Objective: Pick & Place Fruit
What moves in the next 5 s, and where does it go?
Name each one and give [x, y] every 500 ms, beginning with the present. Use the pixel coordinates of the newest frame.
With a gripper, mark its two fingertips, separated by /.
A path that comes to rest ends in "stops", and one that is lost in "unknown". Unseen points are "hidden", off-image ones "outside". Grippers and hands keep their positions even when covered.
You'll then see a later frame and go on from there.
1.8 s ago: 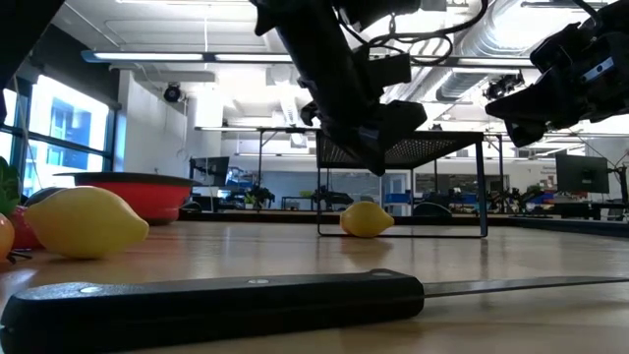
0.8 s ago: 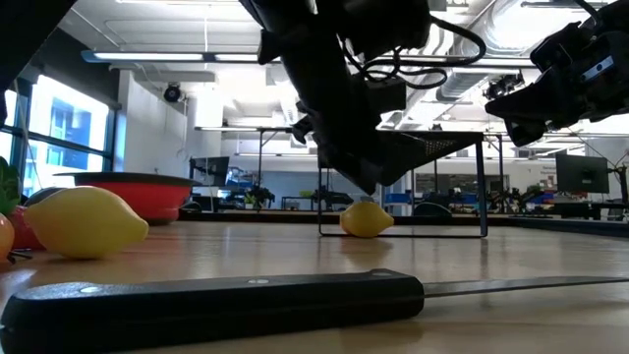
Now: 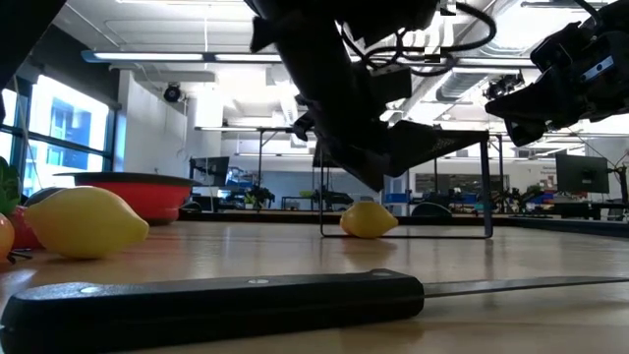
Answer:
yellow lemon: [369, 219] [378, 221] [398, 224] [418, 227] [439, 230] [452, 231] [424, 229] [397, 227] [377, 226] stops
robot's left gripper: [378, 194]/[378, 194] [372, 187]/[372, 187] [368, 188]/[368, 188] [379, 165]/[379, 165] [483, 77]/[483, 77] [444, 109]/[461, 95] [450, 108]/[496, 58] [428, 186]/[470, 168] [411, 196]/[445, 187] [388, 200]/[412, 197] [386, 197]/[394, 198]

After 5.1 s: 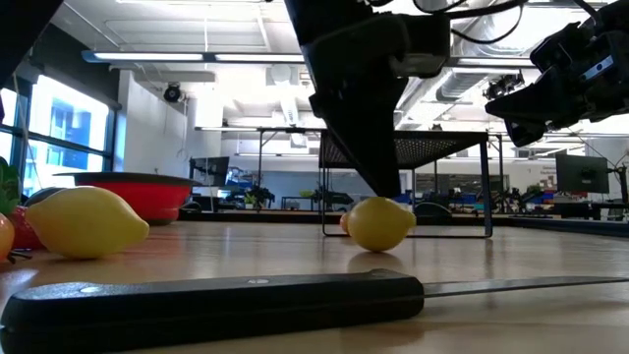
yellow lemon: [379, 224] [381, 225] [360, 224] [352, 224] [348, 224] [358, 224] [369, 224] [380, 224] [377, 225] [361, 225] [364, 224]
robot's left gripper: [385, 197]/[393, 198] [387, 198]/[397, 197] [404, 190]/[432, 180] [338, 122]/[387, 94] [294, 136]/[340, 122] [325, 137]/[371, 123] [342, 139]/[389, 125] [353, 140]/[398, 126] [352, 140]/[399, 126] [343, 165]/[396, 153] [333, 210]/[393, 204]

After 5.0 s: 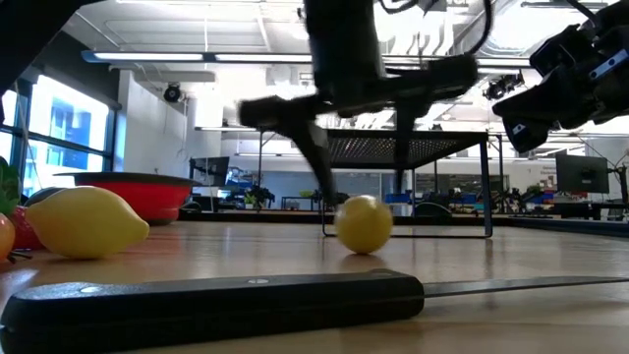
yellow lemon: [364, 224] [379, 228] [402, 228] [424, 227] [435, 228] [420, 229] [396, 230] [386, 228] [397, 228] stops
robot's left gripper: [333, 210]/[393, 204] [336, 227]/[397, 222] [339, 225]/[399, 220] [344, 224]/[402, 219] [351, 217]/[405, 214] [414, 143]/[476, 114] [394, 155]/[467, 127] [383, 157]/[461, 122] [374, 160]/[429, 143] [360, 205]/[388, 216] [376, 224]/[403, 242]

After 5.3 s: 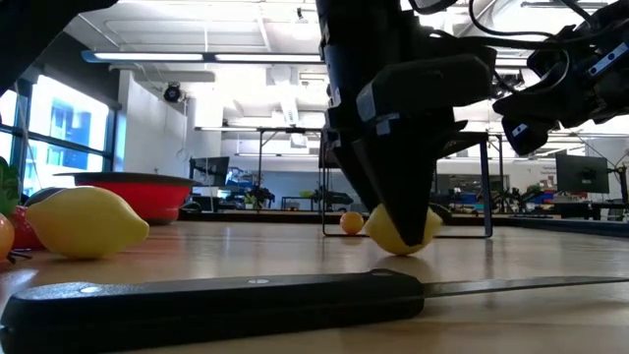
yellow lemon: [402, 226] [404, 226] [405, 226] [407, 226] [404, 226] [402, 226] [380, 154] [332, 36] [284, 28] [250, 78] [216, 129]
robot's left gripper: [381, 224]/[411, 243] [399, 222]/[433, 238] [396, 232]/[431, 249] [400, 251]/[428, 265] [400, 255]/[427, 266] [395, 257]/[429, 266] [385, 186]/[416, 181] [341, 72]/[365, 57] [286, 52]/[305, 48] [259, 101]/[272, 103] [214, 140]/[223, 142]
robot's right gripper: [495, 109]/[495, 109] [495, 109]/[495, 109] [495, 109]/[495, 109] [495, 110]/[495, 110] [495, 110]/[495, 110] [495, 110]/[495, 110] [496, 111]/[496, 111] [496, 114]/[496, 114] [494, 107]/[494, 107] [494, 107]/[494, 107] [481, 113]/[481, 113]

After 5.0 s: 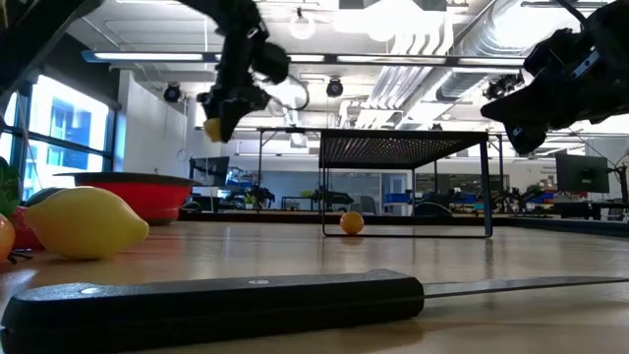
yellow lemon: [216, 129] [172, 141] hidden hidden hidden hidden hidden hidden hidden hidden hidden
robot's left gripper: [214, 140]/[223, 142] [161, 150]/[172, 152] [150, 168]/[162, 173] [152, 172]/[168, 180] [191, 149]/[201, 152] [234, 117]/[236, 117] [250, 110]/[250, 110] [257, 79]/[257, 79] [258, 64]/[258, 64] [256, 67]/[256, 67] [254, 71]/[254, 71]
robot's right gripper: [481, 113]/[481, 113] [475, 118]/[475, 118] [474, 119]/[474, 119] [474, 119]/[474, 119] [472, 106]/[472, 106] [473, 79]/[473, 79] [470, 70]/[470, 70] [462, 71]/[462, 71] [508, 93]/[508, 93] outside outside/[627, 184]

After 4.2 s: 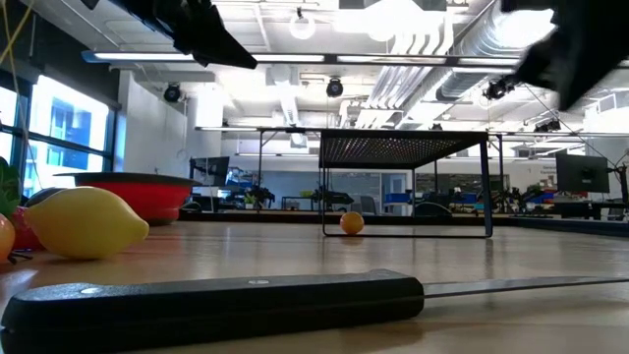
robot's right gripper: [568, 112]/[568, 112] outside outside/[617, 206] outside outside outside outside/[605, 255] outside/[595, 253] outside/[616, 257] outside outside

